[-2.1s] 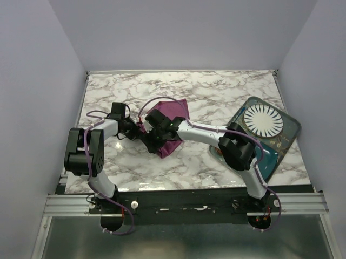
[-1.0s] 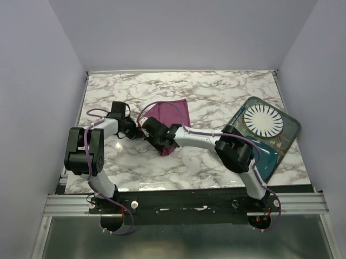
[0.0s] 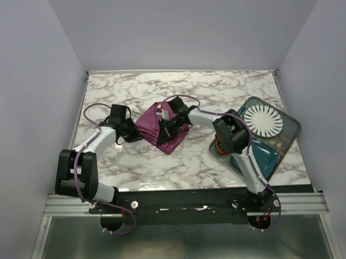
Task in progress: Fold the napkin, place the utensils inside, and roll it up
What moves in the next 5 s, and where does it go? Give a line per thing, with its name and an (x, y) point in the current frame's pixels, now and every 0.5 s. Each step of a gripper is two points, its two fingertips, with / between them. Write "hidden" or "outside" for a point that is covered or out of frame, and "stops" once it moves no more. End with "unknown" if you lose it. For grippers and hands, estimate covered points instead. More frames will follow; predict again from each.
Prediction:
robot's left gripper: (143, 138)/(143, 137) (150, 137)/(150, 137) (153, 134)/(153, 134) (154, 133)/(154, 133) (154, 132)/(154, 132) (154, 132)/(154, 132) (154, 132)/(154, 132) (153, 132)/(153, 132) (143, 125)/(143, 125) (146, 124)/(146, 124) (143, 119)/(143, 119)
robot's right gripper: (158, 145)/(158, 145) (158, 145)/(158, 145) (158, 144)/(160, 144) (165, 134)/(170, 131) (163, 144)/(163, 144) (167, 145)/(167, 145) (160, 136)/(160, 136) (160, 140)/(160, 140) stops

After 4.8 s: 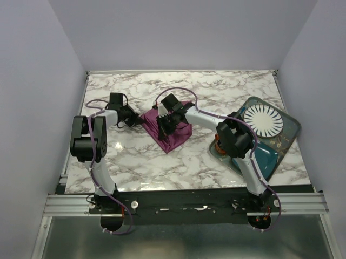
robot's left gripper: (143, 120)/(143, 120) (146, 118)/(146, 118) (149, 122)/(149, 122) (148, 125)/(148, 125) (147, 125)/(147, 125) (147, 126)/(147, 126) (147, 126)/(147, 126) (147, 126)/(147, 126) (141, 123)/(144, 120) (141, 141)/(148, 133) (146, 139)/(151, 133)
robot's right gripper: (159, 139)/(159, 139) (159, 139)/(159, 139) (159, 139)/(159, 139) (164, 138)/(164, 138) (162, 136)/(167, 131) (156, 140)/(158, 138) (158, 144)/(162, 139) (160, 143)/(163, 139) (159, 141)/(159, 141) (158, 144)/(158, 144) (159, 145)/(159, 145)

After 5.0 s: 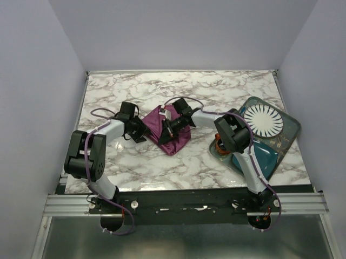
purple cloth napkin: (169, 128) (171, 131) (172, 135) (173, 135) (173, 135) (171, 134) (170, 134) (171, 134) (172, 134) (174, 132) (175, 132)
robot's left gripper: (146, 139)/(151, 133) (151, 133)/(151, 133) (150, 138)/(150, 138) (150, 139)/(150, 139) (150, 139)/(150, 139) (150, 139)/(150, 139) (145, 134)/(152, 130) (153, 139)/(153, 139) (157, 140)/(157, 140) stops
robot's right gripper: (159, 145)/(159, 145) (160, 146)/(160, 146) (160, 146)/(165, 144) (154, 152)/(162, 146) (155, 150)/(161, 145) (158, 147)/(158, 147) (160, 149)/(160, 149) (163, 149)/(163, 149) (164, 149)/(164, 149) (165, 143)/(173, 139) (164, 152)/(172, 144)

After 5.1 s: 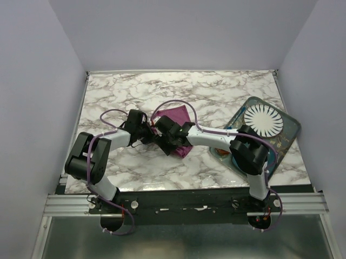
robot's left gripper: (159, 139)/(159, 139) (154, 140)/(156, 138) (154, 139)/(154, 139) (156, 141)/(156, 141) (160, 137)/(160, 137) (160, 140)/(160, 140) (161, 140)/(161, 140) (161, 139)/(161, 139) (157, 130)/(158, 129) (161, 139)/(161, 139) (162, 139)/(162, 139)
robot's right gripper: (165, 151)/(173, 143) (166, 150)/(166, 150) (168, 150)/(168, 150) (170, 151)/(170, 151) (170, 151)/(170, 151) (171, 146)/(176, 146) (166, 150)/(174, 141) (168, 150)/(170, 148) (170, 149)/(170, 149) (169, 151)/(170, 151) (165, 151)/(173, 143)

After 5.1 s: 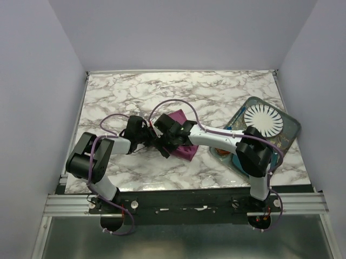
robot's left gripper: (162, 139)/(162, 139) (161, 140)/(161, 140) (157, 133)/(158, 133) (162, 137)/(162, 137) (163, 138)/(163, 138) (163, 139)/(163, 139) (157, 137)/(159, 135) (160, 137)/(161, 136) stops
robot's right gripper: (164, 153)/(173, 143) (169, 151)/(172, 148) (172, 147)/(172, 146) (171, 150)/(172, 150) (171, 143)/(180, 138) (170, 154)/(178, 145) (169, 151)/(171, 150) (170, 151)/(171, 151) (171, 148)/(178, 146) (167, 152)/(177, 143) (172, 148)/(174, 146)

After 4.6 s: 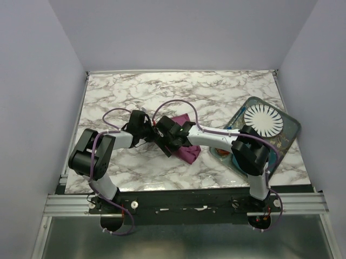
robot's left gripper: (163, 136)/(163, 135) (160, 136)/(162, 135) (159, 127)/(161, 126) (162, 133)/(164, 132) (164, 133)/(165, 132) (164, 133)/(166, 132) (161, 133)/(163, 131) (163, 131)/(165, 130) (165, 130)/(166, 129) (170, 132)/(170, 132) (170, 133)/(170, 133)
robot's right gripper: (168, 152)/(177, 143) (171, 149)/(173, 146) (171, 147)/(173, 146) (171, 148)/(175, 148) (170, 148)/(179, 141) (173, 150)/(179, 143) (174, 146)/(176, 145) (172, 145)/(174, 144) (172, 145)/(174, 145) (173, 145)/(174, 145) (176, 143)/(183, 139)

